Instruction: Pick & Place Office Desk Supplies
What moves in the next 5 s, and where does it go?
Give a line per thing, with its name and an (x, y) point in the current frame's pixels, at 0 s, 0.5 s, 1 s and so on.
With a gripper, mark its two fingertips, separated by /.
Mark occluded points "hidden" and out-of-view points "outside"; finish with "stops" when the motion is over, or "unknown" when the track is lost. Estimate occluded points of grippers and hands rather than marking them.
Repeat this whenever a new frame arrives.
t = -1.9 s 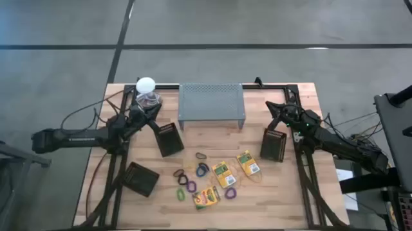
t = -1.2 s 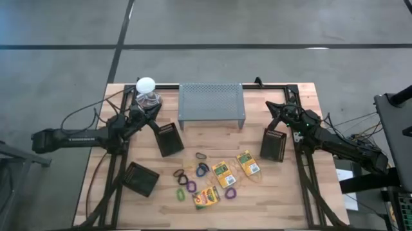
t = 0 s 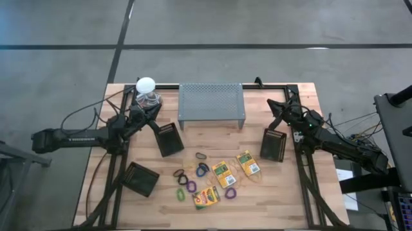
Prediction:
robot's left gripper: (162, 104)/(162, 105) (162, 104)/(162, 105) (161, 103)/(161, 103) (165, 102)/(165, 103) (170, 101)/(171, 102) (179, 106)/(180, 107) (191, 115)/(193, 124) (197, 129)/(198, 138) (202, 136)/(203, 144) (199, 148)/(199, 156) (201, 148)/(201, 155)
robot's right gripper: (267, 100)/(267, 100) (267, 100)/(267, 100) (269, 97)/(269, 97) (268, 92)/(268, 92) (262, 90)/(262, 90) (254, 99)/(254, 99) (251, 103)/(252, 102) (251, 107)/(252, 104) (249, 120)/(250, 115) (248, 132)/(248, 126) (246, 134)/(246, 128)

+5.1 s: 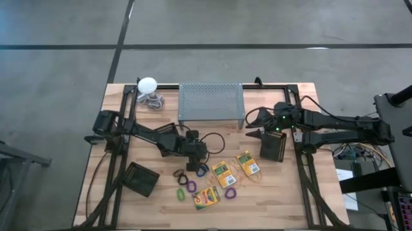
robot's left gripper: (201, 147)/(201, 155) (200, 151)/(200, 156) (202, 150)/(202, 151) (175, 140)/(176, 140) (173, 140)/(173, 141) (174, 138)/(176, 143) (184, 160)/(185, 165) (180, 169)/(182, 174) (178, 168)/(180, 173) (172, 166)/(178, 172) (172, 166)/(177, 173)

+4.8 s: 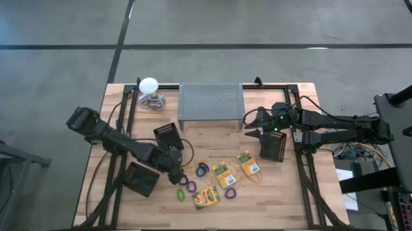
robot's left gripper: (173, 166)/(178, 173) (173, 167)/(178, 173) (176, 168)/(177, 170) (186, 166)/(186, 166) (171, 135)/(171, 135) (167, 138)/(167, 138) (166, 138)/(168, 139) (166, 136)/(170, 140) stops
robot's right gripper: (245, 134)/(244, 129) (245, 134)/(244, 129) (245, 134)/(244, 129) (245, 134)/(244, 129) (244, 134)/(244, 129) (244, 133)/(244, 128) (244, 133)/(244, 128) (244, 133)/(244, 128) (250, 152)/(248, 147) (247, 170)/(245, 165) (243, 178)/(240, 172)

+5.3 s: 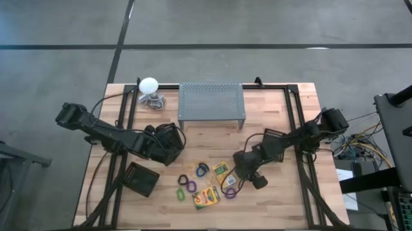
tan rubber band: (237, 182) (237, 182) (237, 182) (226, 171) (207, 153) (185, 141) (178, 140) (178, 137) stops
robot's left gripper: (169, 136)/(174, 140) (170, 136)/(175, 140) (170, 136)/(175, 140) (170, 136)/(175, 140) (165, 128)/(170, 131) (164, 125)/(168, 129) (172, 133)/(174, 138) (172, 133)/(174, 138) (171, 129)/(174, 134) (172, 128)/(177, 136) (176, 132)/(180, 144)
robot's right gripper: (244, 181)/(241, 176) (244, 180)/(242, 176) (242, 174)/(241, 174) (235, 168)/(235, 168) (205, 147)/(205, 147) (185, 136)/(185, 136) (179, 135)/(179, 135) (180, 132)/(180, 132) stops

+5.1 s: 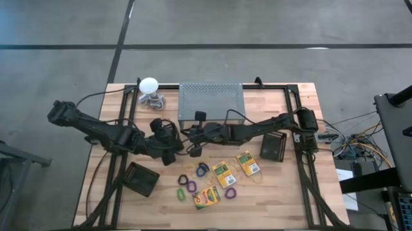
tan rubber band: (178, 136) (178, 138) (179, 138) (178, 142) (176, 142) (175, 143) (175, 143) stops
robot's left gripper: (177, 132)/(182, 144) (177, 131)/(181, 139) (180, 133)/(180, 133) (178, 132)/(178, 132) (170, 134)/(170, 134) (167, 133)/(171, 136) (183, 142)/(187, 150) (191, 161)/(192, 170) (196, 171)/(195, 180) (196, 174)/(196, 183) (196, 173)/(196, 178)
robot's right gripper: (181, 131)/(181, 131) (180, 133)/(180, 133) (182, 133)/(182, 133) (197, 136)/(198, 130) (230, 136)/(231, 131) (239, 138)/(239, 133) stops

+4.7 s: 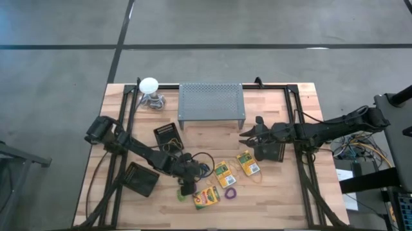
tan rubber band: hidden hidden hidden hidden hidden (191, 162) hidden hidden hidden (174, 144) (174, 144)
robot's left gripper: (196, 174)/(197, 181) (196, 175)/(195, 178) (195, 177)/(195, 181) (195, 176)/(195, 179) (196, 175)/(196, 175) (197, 161)/(197, 161) (186, 139)/(186, 139) (178, 131)/(178, 131) (174, 134)/(174, 134) (173, 135)/(173, 135) (172, 134)/(176, 140)

